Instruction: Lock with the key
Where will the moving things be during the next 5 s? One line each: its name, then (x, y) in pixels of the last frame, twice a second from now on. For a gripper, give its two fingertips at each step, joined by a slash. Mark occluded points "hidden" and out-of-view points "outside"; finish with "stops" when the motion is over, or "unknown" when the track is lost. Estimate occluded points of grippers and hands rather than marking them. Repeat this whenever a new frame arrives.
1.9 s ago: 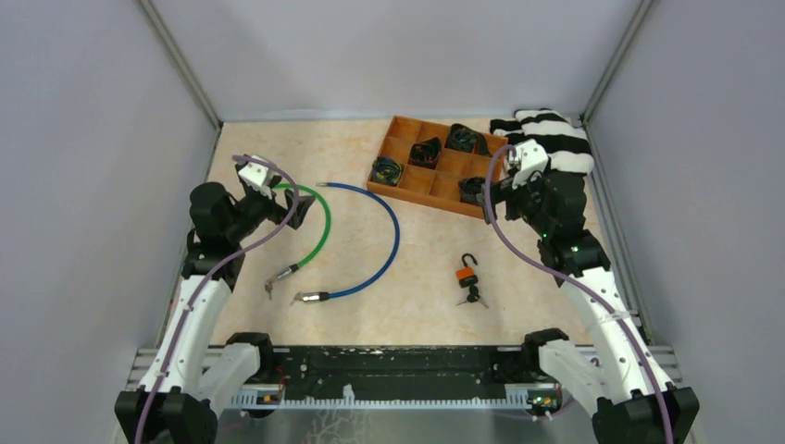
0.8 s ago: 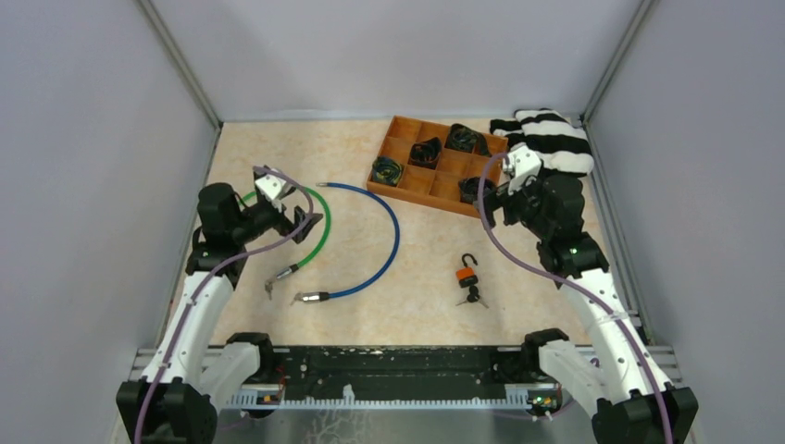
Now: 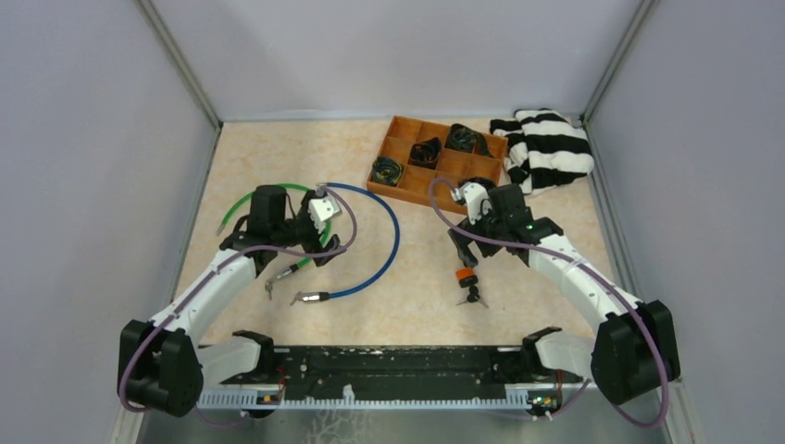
orange padlock: (467, 272) (467, 272) hidden (446, 267) (429, 237) (419, 225) (415, 228) (412, 228) (411, 229) (409, 221) (405, 222)
bunch of black-headed keys: (473, 297) (474, 297) (481, 292) (474, 280) (450, 247) (440, 240) (435, 240) (433, 239) (432, 239) (428, 232) (425, 234)
robot's left gripper: (330, 219)/(345, 248) (326, 215)/(343, 242) (325, 209)/(342, 236) (327, 207)/(344, 235) (358, 204)/(365, 238) (390, 210)/(390, 234) (397, 216)/(396, 228) (397, 219)/(396, 232) (397, 224)/(397, 224) (393, 221)/(393, 221) (390, 221)/(390, 221)
robot's right gripper: (461, 255)/(486, 234) (458, 276)/(478, 257) (466, 285)/(475, 273) (460, 284)/(465, 270) (431, 247)/(432, 230) (425, 238)/(424, 220) (420, 242)/(419, 224) (418, 241)/(417, 224) (417, 241)/(416, 224) (413, 238)/(419, 204) (407, 238)/(411, 212)

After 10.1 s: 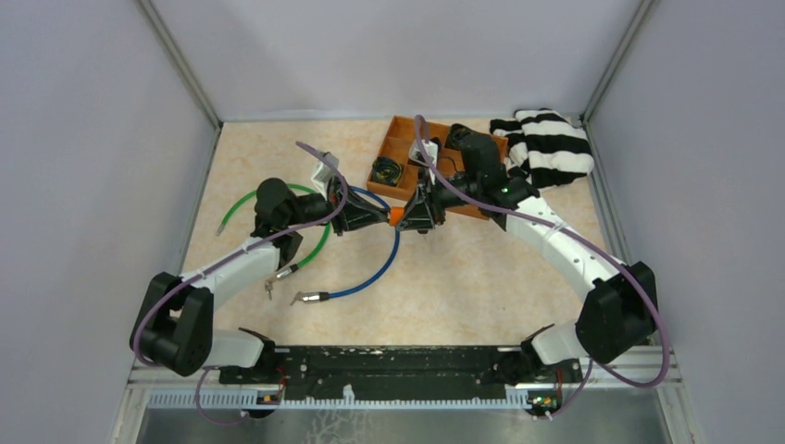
orange padlock: (395, 216) (395, 217) (391, 225) (385, 224) (381, 224) (381, 224) (378, 219) (372, 211) (372, 212) (373, 215) (378, 220)
bunch of black-headed keys: (421, 228) (421, 229) (416, 243) (411, 241) (405, 238) (406, 242) (427, 237) (468, 249) (493, 290) stops
robot's left gripper: (389, 218)/(389, 218) (391, 220)/(391, 220) (389, 224)/(389, 224) (374, 215)/(374, 215) (373, 218)/(373, 218) (373, 219)/(373, 219) (371, 215)/(371, 215) (363, 208)/(363, 208) (364, 206)/(364, 206) (365, 211)/(365, 211) (371, 218)/(371, 218)
robot's right gripper: (392, 225)/(394, 220) (392, 228)/(393, 222) (389, 239)/(391, 231) (409, 229)/(414, 195) (399, 232)/(401, 215) (396, 231)/(397, 225) (402, 225)/(402, 224) (466, 263)/(466, 262) (487, 289)/(487, 288) (472, 272)/(482, 250) (418, 229)/(425, 201)

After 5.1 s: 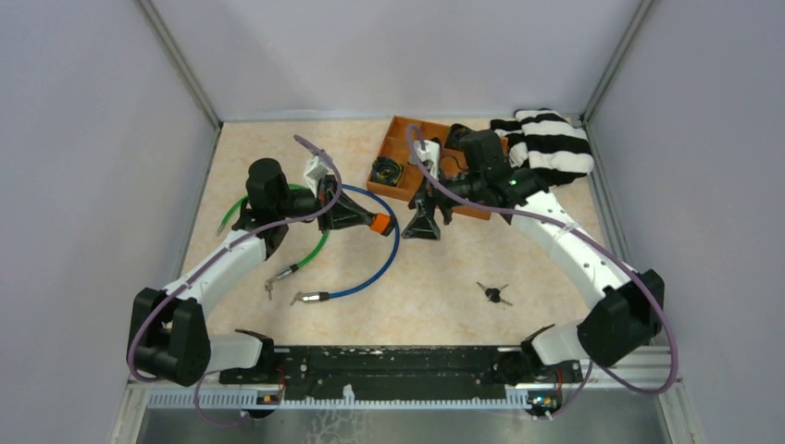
orange padlock: (380, 222) (381, 226) (418, 225) (472, 236) (482, 263) (487, 260) stops
blue cable lock: (353, 243) (353, 243) (353, 243) (353, 243) (353, 243) (353, 243) (353, 243) (354, 245) (355, 253) (360, 270) (368, 279)
robot's left gripper: (372, 218)/(372, 218) (375, 222)/(375, 222) (376, 208)/(376, 223) (365, 189)/(373, 218) (350, 207)/(361, 237) (349, 233)/(359, 260) (367, 252)/(376, 273) (389, 254)/(394, 265) (387, 280)/(388, 286) (387, 310)/(386, 313) (392, 324)/(391, 327)
robot's right gripper: (402, 234)/(408, 207) (381, 237)/(382, 227) (403, 228)/(404, 223) (481, 252)/(484, 249) (485, 270)/(488, 268) (485, 269)/(495, 263) (493, 251)/(511, 239) (493, 253)/(513, 241) (492, 250)/(511, 238) (489, 250)/(505, 240) (472, 250)/(484, 240)

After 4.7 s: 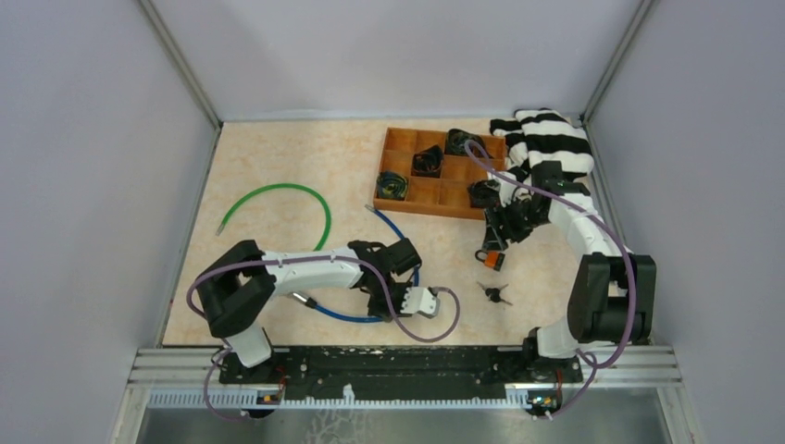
blue cable lock: (365, 276) (369, 281) (357, 281) (359, 280) (382, 274) (394, 271) stops
robot's left gripper: (390, 318)/(389, 322) (390, 324)/(389, 327) (366, 321)/(365, 323) (356, 328)/(356, 329) (389, 314)/(389, 315) (393, 313)/(393, 314) (396, 310)/(396, 315) (398, 296)/(395, 315) (342, 285)/(342, 310) (304, 280)/(307, 305) (317, 263)/(322, 280)
robot's right gripper: (483, 249)/(498, 239) (465, 250)/(476, 241) (427, 231)/(437, 224) (420, 211)/(431, 205) (439, 224)/(454, 216) (447, 232)/(462, 224) (443, 234)/(455, 227) (450, 226)/(454, 224) (452, 225)/(455, 224) (453, 229)/(456, 227) (455, 233)/(457, 232)

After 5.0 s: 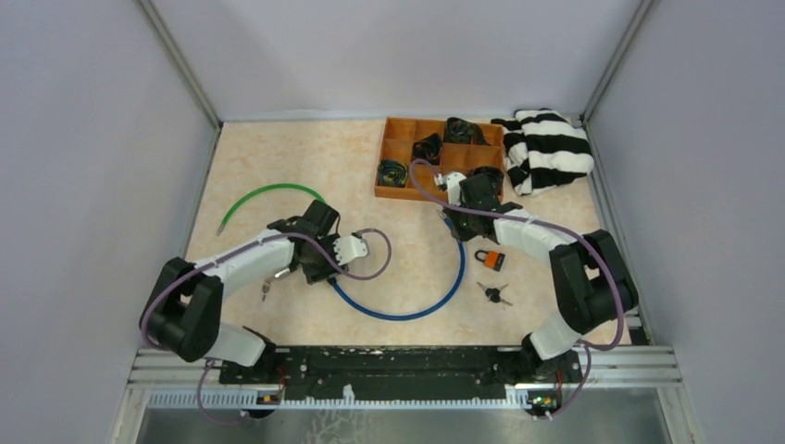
blue cable lock: (400, 270) (415, 263) (423, 257) (426, 253) (427, 252) (424, 255) (420, 255) (414, 253) (403, 259) (395, 262) (390, 262)
robot's left gripper: (318, 263)/(322, 279) (344, 238)/(351, 253) (353, 233)/(364, 247) (355, 256)/(367, 267) (365, 249)/(378, 259) (373, 238)/(382, 246) (377, 238)/(382, 243) (377, 234)/(382, 238) (371, 234)/(375, 237) (374, 220)/(378, 224) (374, 222)/(379, 225)
robot's right gripper: (455, 233)/(457, 232) (466, 226)/(468, 225) (482, 216)/(485, 215) (486, 213)/(489, 213) (477, 212)/(480, 211) (466, 221)/(468, 221) (460, 224)/(462, 224) (449, 219)/(451, 218) (428, 230)/(430, 229) (414, 237)/(415, 236) (409, 238)/(410, 236)

